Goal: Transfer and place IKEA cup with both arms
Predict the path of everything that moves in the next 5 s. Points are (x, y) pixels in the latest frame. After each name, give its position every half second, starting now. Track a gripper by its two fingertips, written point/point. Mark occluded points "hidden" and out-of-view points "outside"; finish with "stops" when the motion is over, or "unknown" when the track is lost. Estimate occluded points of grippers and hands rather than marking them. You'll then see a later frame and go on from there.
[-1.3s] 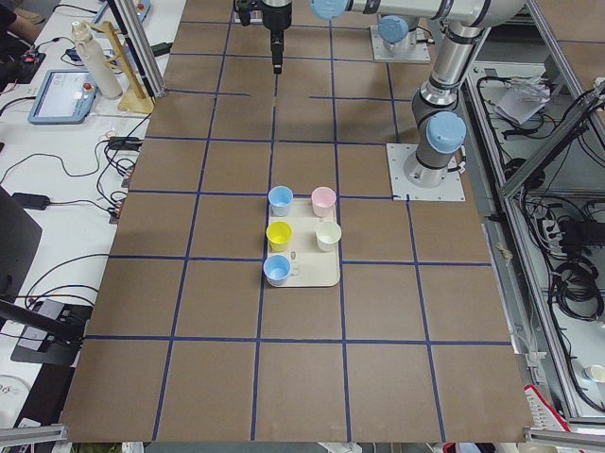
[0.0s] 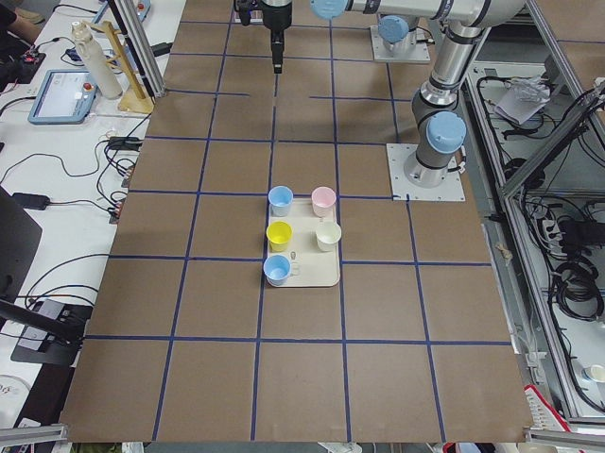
robot's left gripper: (278, 73)/(278, 54) (278, 73)/(278, 54) (278, 73)/(278, 54) (278, 73)/(278, 54) (278, 73)/(278, 54) (278, 73)/(278, 54) (279, 71)/(279, 51) (283, 67)/(282, 44) (288, 67)/(280, 38) (285, 60)/(274, 32) (286, 41)/(279, 11)

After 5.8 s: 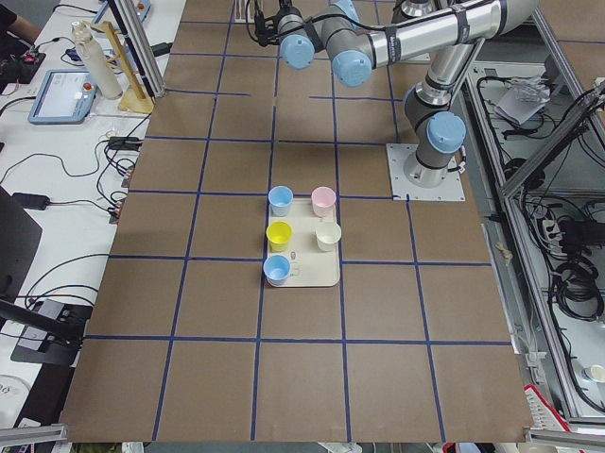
robot's left gripper: (286, 20)/outside (282, 16)/outside (284, 7)/outside outside outside outside outside (293, 50)/(293, 48) (293, 111)/(293, 109) (305, 164)/(305, 163) (329, 226)/(330, 224)

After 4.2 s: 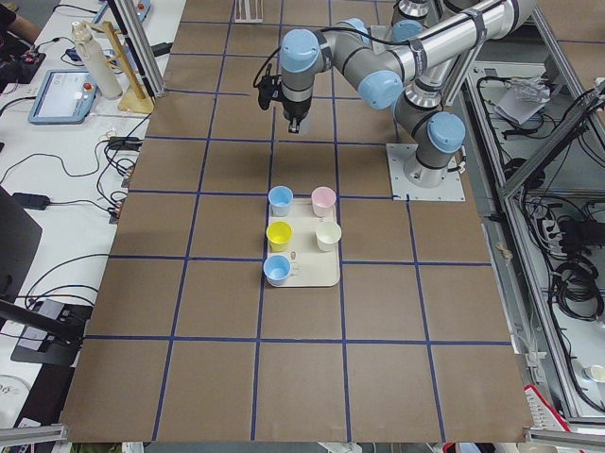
robot's left gripper: (295, 130)/(295, 128) (314, 190)/(315, 189) (336, 246)/(336, 244) (333, 274)/(334, 273) (329, 281)/(330, 280) (328, 283)/(328, 282) (327, 284)/(327, 283) (326, 283)/(326, 282) (323, 281)/(324, 280) (323, 281)/(324, 280) (319, 290)/(325, 268)

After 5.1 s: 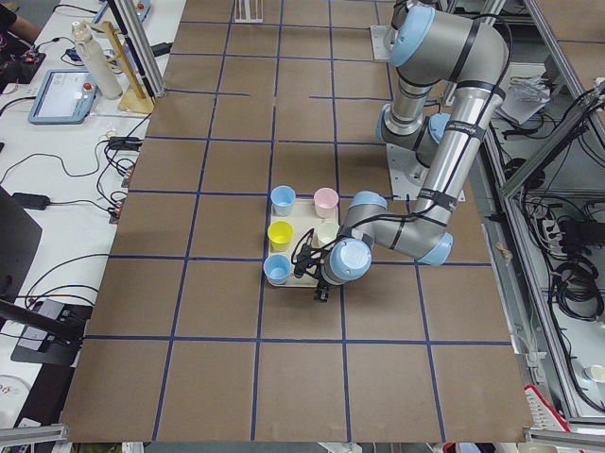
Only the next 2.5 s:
robot's left gripper: (317, 290)/(324, 266) (298, 245)/(308, 214) (293, 173)/(299, 145) (294, 98)/(293, 77) (295, 69)/(296, 51) (282, 66)/(282, 46)

